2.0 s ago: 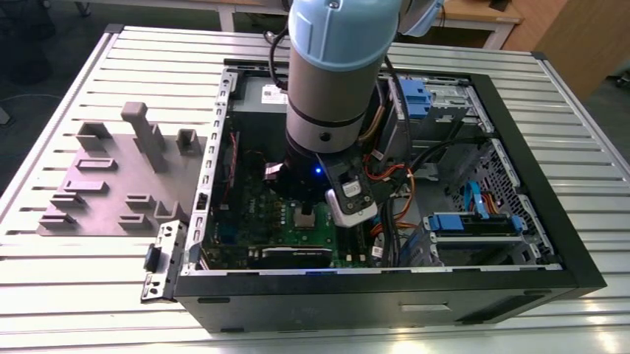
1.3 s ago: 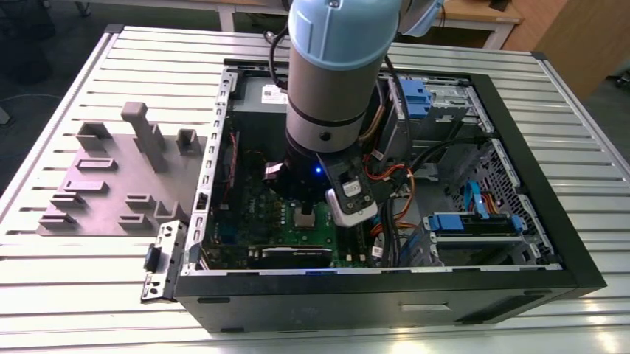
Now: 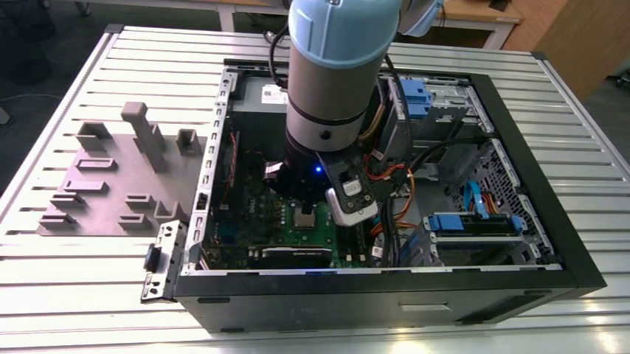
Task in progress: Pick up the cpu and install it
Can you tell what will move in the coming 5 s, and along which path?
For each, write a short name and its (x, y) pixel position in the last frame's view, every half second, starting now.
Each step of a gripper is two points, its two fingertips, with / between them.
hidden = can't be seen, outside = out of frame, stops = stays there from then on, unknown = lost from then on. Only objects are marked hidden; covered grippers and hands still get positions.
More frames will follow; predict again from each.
gripper: (312, 211)/(311, 211) (312, 209)/(311, 209) (312, 205)/(312, 205) (312, 203)/(312, 203) (313, 201)/(312, 201) (313, 199)/(312, 199) stops

